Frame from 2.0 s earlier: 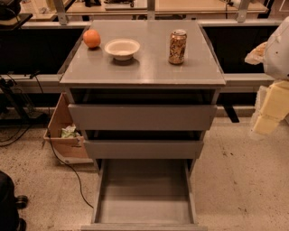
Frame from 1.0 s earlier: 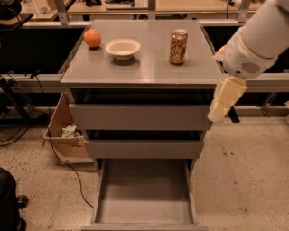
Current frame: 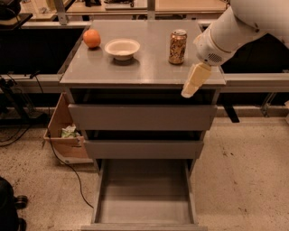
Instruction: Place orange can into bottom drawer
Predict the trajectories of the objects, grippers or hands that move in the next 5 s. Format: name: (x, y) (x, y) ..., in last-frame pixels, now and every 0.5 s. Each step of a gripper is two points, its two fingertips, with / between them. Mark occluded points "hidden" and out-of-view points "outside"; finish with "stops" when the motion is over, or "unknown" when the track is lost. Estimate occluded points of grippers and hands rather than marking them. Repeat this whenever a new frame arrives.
orange patterned soda can: (178, 47) (178, 47) (178, 47) (178, 47) (178, 47) (178, 47) (178, 47) (177, 47) (182, 51) (184, 60) (185, 70)
robot gripper: (185, 96)/(194, 42) (181, 88)/(193, 41) (178, 80)/(192, 40) (173, 73)/(190, 38) (166, 65)/(186, 34) (164, 60)/(183, 35) (165, 55)/(173, 43) (168, 53)/(173, 44) (172, 57)/(177, 46) (174, 68)/(179, 55) (176, 78)/(180, 65)

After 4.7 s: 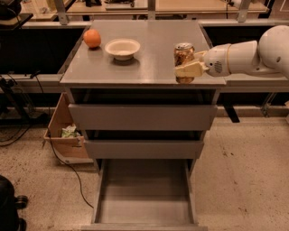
orange patterned soda can: (184, 63) (186, 74) (188, 84) (186, 107) (184, 130) (184, 132) (178, 141) (172, 153) (169, 162) (167, 170) (168, 171)
robot gripper: (175, 72)/(180, 58) (176, 82)/(181, 68) (177, 92)/(182, 78) (176, 116)/(181, 100) (174, 139)/(180, 123) (174, 141)/(179, 125) (169, 150)/(175, 134) (164, 161)/(169, 146) (162, 170)/(167, 155) (161, 178)/(165, 163) (162, 179)/(166, 164)

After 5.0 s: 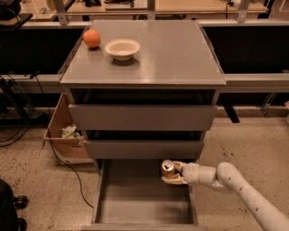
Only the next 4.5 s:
orange patterned soda can: (168, 171) (166, 179) (162, 184) (159, 189) (157, 190) stops
robot gripper: (162, 179)/(166, 164) (160, 187)/(164, 171) (158, 192)/(161, 177) (155, 195)/(158, 182) (154, 197)/(157, 184) (155, 201)/(158, 183) (157, 210)/(161, 178) (166, 213)/(169, 176) (177, 211)/(181, 172) (184, 210)/(188, 169)

